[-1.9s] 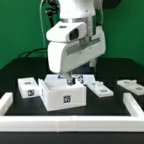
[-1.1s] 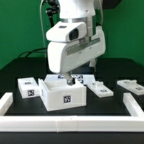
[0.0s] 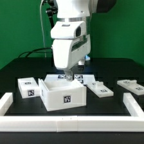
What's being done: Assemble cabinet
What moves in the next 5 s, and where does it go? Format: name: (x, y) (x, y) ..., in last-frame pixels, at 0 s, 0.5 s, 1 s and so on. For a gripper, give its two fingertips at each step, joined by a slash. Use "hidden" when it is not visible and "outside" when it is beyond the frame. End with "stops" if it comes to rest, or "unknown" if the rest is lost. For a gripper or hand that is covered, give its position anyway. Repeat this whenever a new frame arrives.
white open cabinet body: (62, 93) (62, 93) (62, 93) (62, 93) (62, 93) (62, 93) (62, 93) (60, 93) (59, 93) (63, 95) (75, 100)
gripper: (71, 80)/(80, 71) (66, 80)/(65, 74) (67, 80)/(63, 74) (68, 81)/(62, 75) (69, 82)/(63, 75) (66, 85)/(62, 77) (65, 89)/(61, 81) (63, 86)/(63, 84) (63, 85)/(63, 85) (68, 87)/(68, 87) (88, 93)/(88, 92)

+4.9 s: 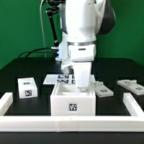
white open cabinet body: (73, 100) (82, 102) (93, 104) (108, 107) (110, 106) stops
gripper: (83, 92)/(83, 91) (93, 94)/(93, 94) (101, 95)/(101, 95) (114, 98)/(114, 97) (115, 98)/(115, 96) (116, 101)/(112, 90) (120, 85)/(114, 76) (129, 81)/(122, 73) (128, 85)/(118, 78) (142, 83)/(128, 77) (142, 83)/(128, 77)

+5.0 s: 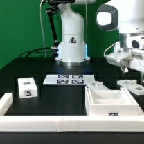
white cabinet door with handle: (133, 87) (133, 87) (133, 87) (130, 85) (127, 84) (119, 82) (111, 80) (109, 80) stops
gripper: (142, 83)/(128, 77) (140, 86)/(126, 80) (135, 85)/(129, 82) (133, 84)/(131, 84) (124, 81)/(123, 80) (109, 76)/(109, 76) (109, 77)/(108, 76) (107, 77)/(106, 77) (108, 79)/(108, 79) stops

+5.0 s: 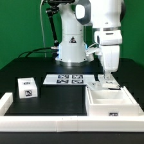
white cabinet door with handle: (108, 81) (112, 81) (112, 81) (112, 83) (113, 84) (114, 86) (115, 88) (116, 89) (117, 91) (119, 94) (120, 96)
gripper: (107, 79)/(107, 78) (111, 79)/(110, 78) (111, 79)/(111, 79) (111, 81)/(111, 80) (112, 83)/(111, 82) (112, 82)/(112, 82) (112, 84)/(112, 83) (114, 86)/(114, 86) (115, 88)/(115, 87) (117, 93)/(117, 92) (118, 95)/(117, 94)

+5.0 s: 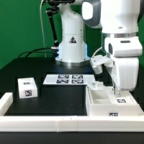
white cabinet door with handle: (100, 89) (100, 89) (100, 89) (100, 89) (100, 89) (100, 89) (100, 89) (100, 89) (100, 89) (100, 89) (98, 85)
gripper: (118, 95)/(117, 94) (118, 95)/(115, 91) (116, 81)/(111, 74) (110, 76)/(104, 69) (109, 78)/(103, 71) (110, 84)/(98, 76) (109, 87)/(97, 79) (107, 90)/(96, 82) (102, 88)/(99, 85) (101, 87)/(100, 86) (98, 81)/(98, 81)

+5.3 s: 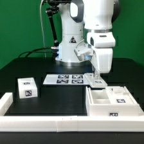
gripper: (96, 76)/(96, 76) (97, 74)/(97, 74) (94, 76)/(94, 75) (95, 76)/(95, 76) (95, 78)/(94, 77) (96, 78)/(96, 78) (95, 79)/(95, 79) (94, 80)/(94, 79) (96, 80)/(96, 79) stops

